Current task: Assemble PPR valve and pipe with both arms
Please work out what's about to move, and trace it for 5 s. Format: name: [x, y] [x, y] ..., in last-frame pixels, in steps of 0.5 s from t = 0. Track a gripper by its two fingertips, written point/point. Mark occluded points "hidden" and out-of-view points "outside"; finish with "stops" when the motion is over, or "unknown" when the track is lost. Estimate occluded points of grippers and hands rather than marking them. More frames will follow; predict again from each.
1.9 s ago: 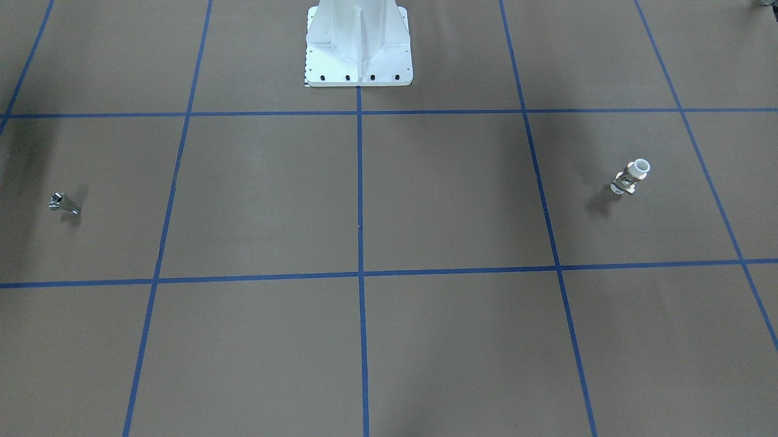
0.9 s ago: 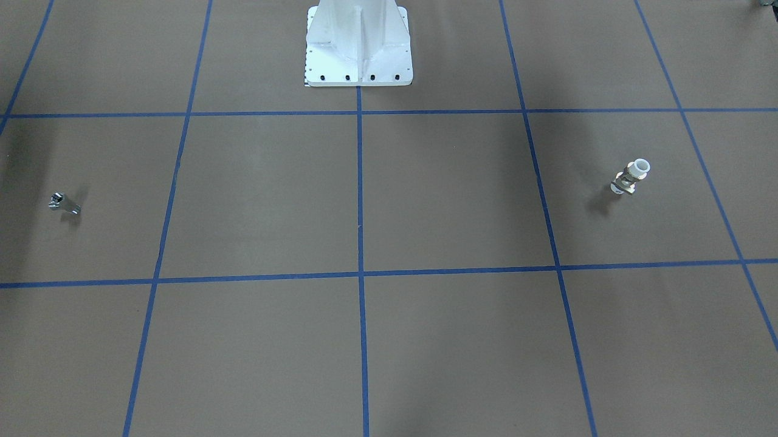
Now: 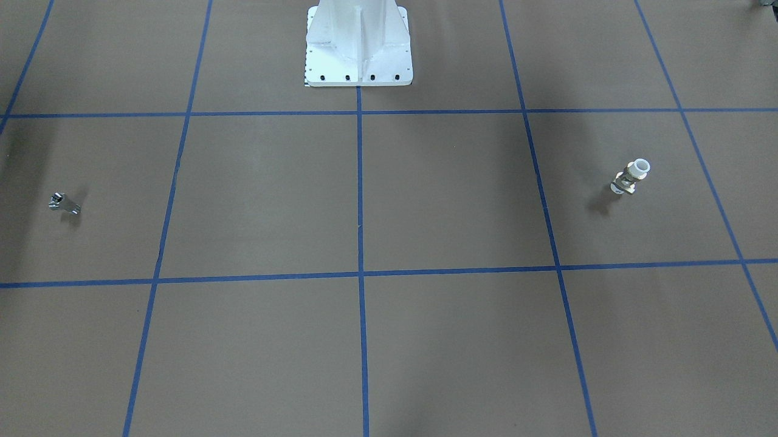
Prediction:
white and brass PPR valve: [630, 177] [630, 177] [630, 177] [630, 177] [630, 177] [630, 177] [630, 177] [630, 177] [630, 177] [592, 184] [547, 192]
robot's left gripper: outside outside outside [756, 150]/[716, 145] [695, 162]/[653, 160] [671, 163]/[630, 160] [664, 166]/[624, 163] [657, 170]/[620, 166] [651, 173]/[623, 171] [638, 172]/[622, 170] [587, 188]/[570, 187]

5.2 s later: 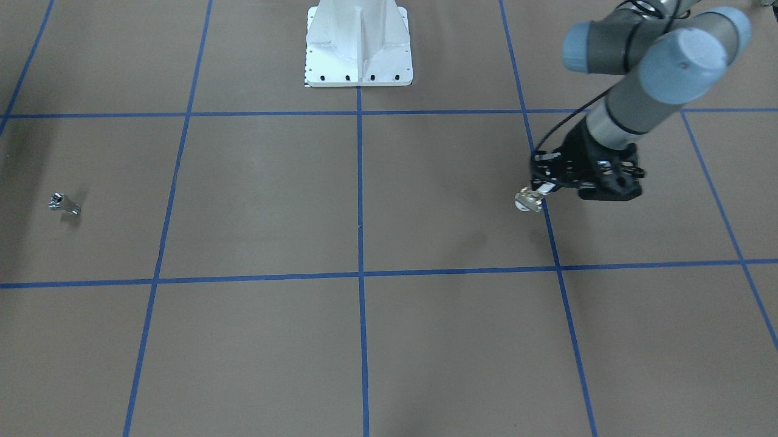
white and brass PPR valve: [534, 194] [450, 201] [373, 207] [362, 215] [356, 219] stops
robot's left gripper: [548, 188]/[531, 187] [420, 193]/[401, 193] [370, 204]/[352, 205] [368, 212]/[350, 213] [369, 216]/[351, 217] [370, 216]/[352, 217] [369, 215]/[351, 216] [369, 214]/[352, 216] [374, 212]/[346, 214] [381, 204]/[345, 205] [456, 192]/[420, 191]
robot's right gripper: outside outside outside outside outside outside outside outside outside outside [26, 211]/outside

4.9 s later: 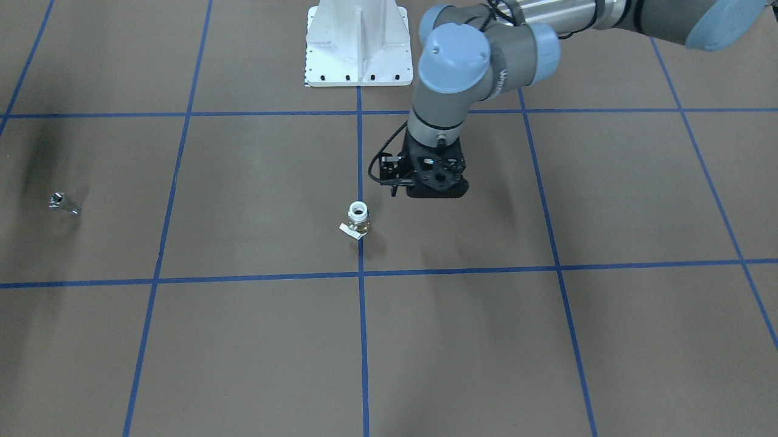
small chrome pipe fitting: [63, 203] [63, 203] [63, 203] [63, 203] [63, 203] [63, 203] [63, 203] [64, 203] [102, 203] [196, 205] [291, 206]
robot's left gripper: [437, 194]/[401, 194] [478, 193]/[442, 191] [481, 195]/[444, 192] [480, 195]/[443, 193] [480, 195]/[443, 193] [481, 195]/[443, 193] [481, 195]/[443, 193] [481, 195]/[443, 192] [481, 194]/[443, 191] [499, 189]/[461, 185] [555, 187]/[516, 181]
robot's right gripper: outside [86, 205]/[43, 212] [90, 198]/[52, 203] [87, 195]/[50, 200] [81, 194]/[47, 198] [76, 199]/[49, 202] [75, 200]/[50, 202] [71, 201]/[54, 202] [75, 202]/[62, 203] [132, 213]/[117, 213] [284, 206]/[269, 204]

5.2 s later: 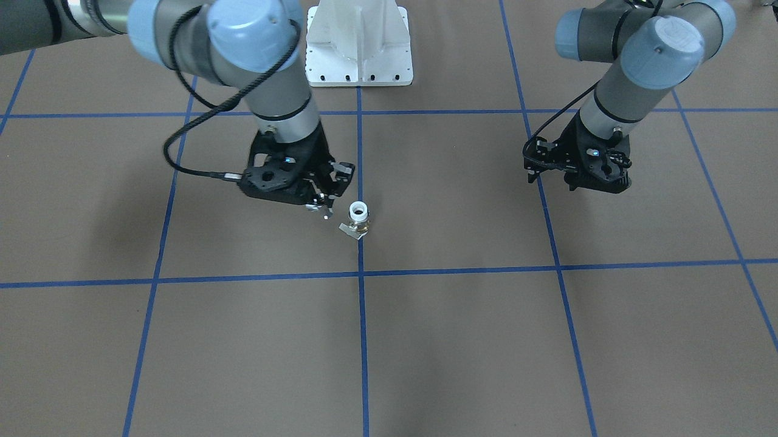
small chrome pipe fitting: [320, 206] [360, 205] stops
robot's right gripper: [326, 207]/[311, 204] [375, 202]/[361, 200] [374, 204]/[360, 201] [366, 207]/[352, 204] [364, 207]/[350, 204] [362, 207]/[348, 204] [363, 204]/[349, 201] stops

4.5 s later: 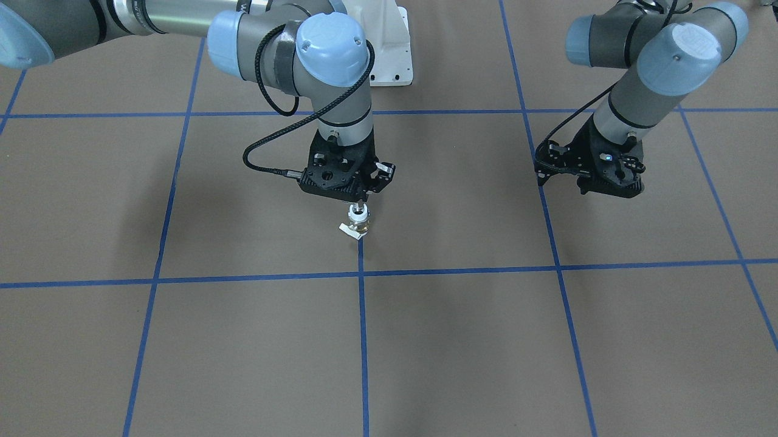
robot's left gripper: [580, 191]/[541, 183] [580, 191]/[541, 183] [581, 191]/[541, 184] [581, 192]/[541, 184] [581, 192]/[541, 184] [581, 192]/[541, 184] [581, 192]/[541, 184] [581, 192]/[541, 184] [598, 195]/[554, 187] [694, 198]/[643, 188] [777, 195]/[725, 182]
robot's right gripper: [365, 201]/[351, 198] [365, 201]/[351, 198] [365, 202]/[351, 199] [363, 205]/[350, 202] [364, 205]/[351, 202] [365, 206]/[351, 203] [377, 206]/[338, 198] [373, 204]/[325, 195] [264, 202]/[213, 200] [118, 220]/[66, 222] outside

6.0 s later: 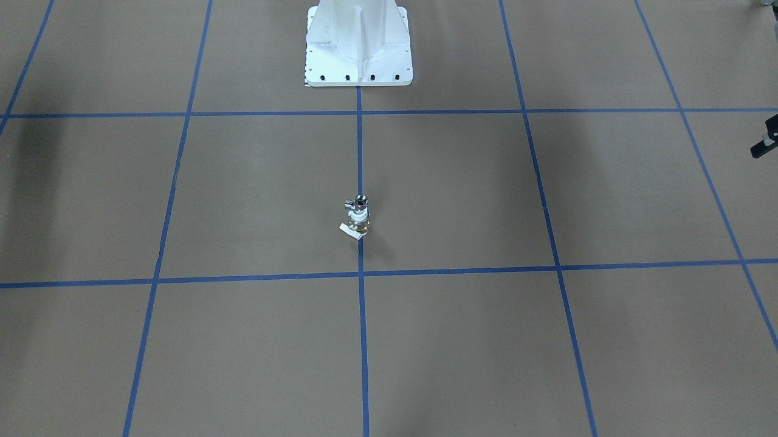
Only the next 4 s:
robot's left gripper: outside/[754, 155] outside/[770, 157] outside/[768, 146] outside/[766, 133] outside outside outside stops

